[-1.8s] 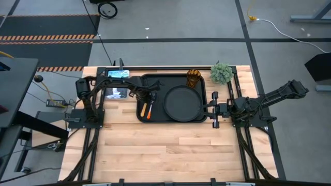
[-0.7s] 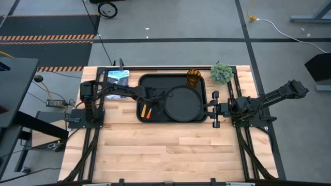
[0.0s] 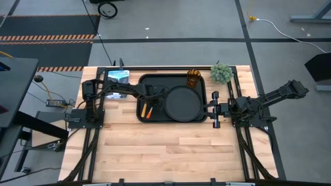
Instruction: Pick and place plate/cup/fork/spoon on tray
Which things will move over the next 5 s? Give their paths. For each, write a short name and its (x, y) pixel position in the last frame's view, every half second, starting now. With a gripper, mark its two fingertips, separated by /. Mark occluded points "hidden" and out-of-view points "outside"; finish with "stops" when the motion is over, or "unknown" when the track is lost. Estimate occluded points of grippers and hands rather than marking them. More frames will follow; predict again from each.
robot's left gripper: (154, 103)/(156, 105) (155, 102)/(156, 103) (156, 102)/(156, 102) (155, 100)/(156, 100) (154, 100)/(157, 101) (157, 91)/(158, 93) (159, 84)/(159, 84) (157, 78)/(157, 78) (158, 78)/(158, 78) (158, 78)/(158, 78) (156, 80)/(156, 80)
robot's right gripper: (199, 112)/(199, 107) (200, 115)/(199, 111) (200, 115)/(199, 111) (200, 115)/(199, 111) (200, 115)/(199, 110) (199, 115)/(199, 111) (200, 106)/(200, 102) (200, 99)/(201, 96) stops

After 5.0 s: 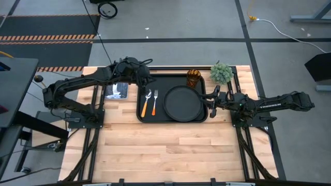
robot's left gripper: (156, 80)/(156, 80) (150, 85)/(150, 85) (148, 89)/(148, 90) (140, 94)/(140, 94) (136, 98)/(136, 98) (133, 103)/(133, 103) (130, 102)/(130, 102) stops
robot's right gripper: (200, 99)/(201, 96) (200, 99)/(201, 96) (200, 100)/(201, 96) (200, 100)/(201, 96) (200, 100)/(201, 96) (200, 100)/(201, 96) (200, 100)/(201, 96) (200, 99)/(201, 96) (201, 107)/(202, 104) stops

